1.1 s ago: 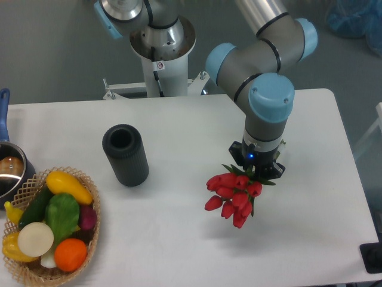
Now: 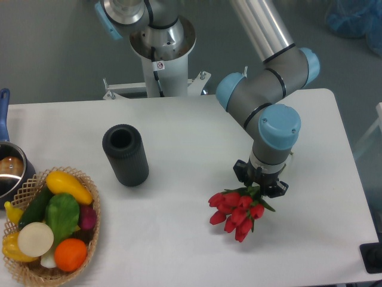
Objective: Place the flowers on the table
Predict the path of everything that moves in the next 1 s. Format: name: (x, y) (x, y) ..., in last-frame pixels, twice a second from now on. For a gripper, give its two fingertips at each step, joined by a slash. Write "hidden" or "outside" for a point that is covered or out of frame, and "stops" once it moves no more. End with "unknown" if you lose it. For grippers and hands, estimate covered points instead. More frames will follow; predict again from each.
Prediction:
black robot gripper: (255, 190)/(263, 192) (244, 191)/(264, 198) (254, 178)/(273, 185)

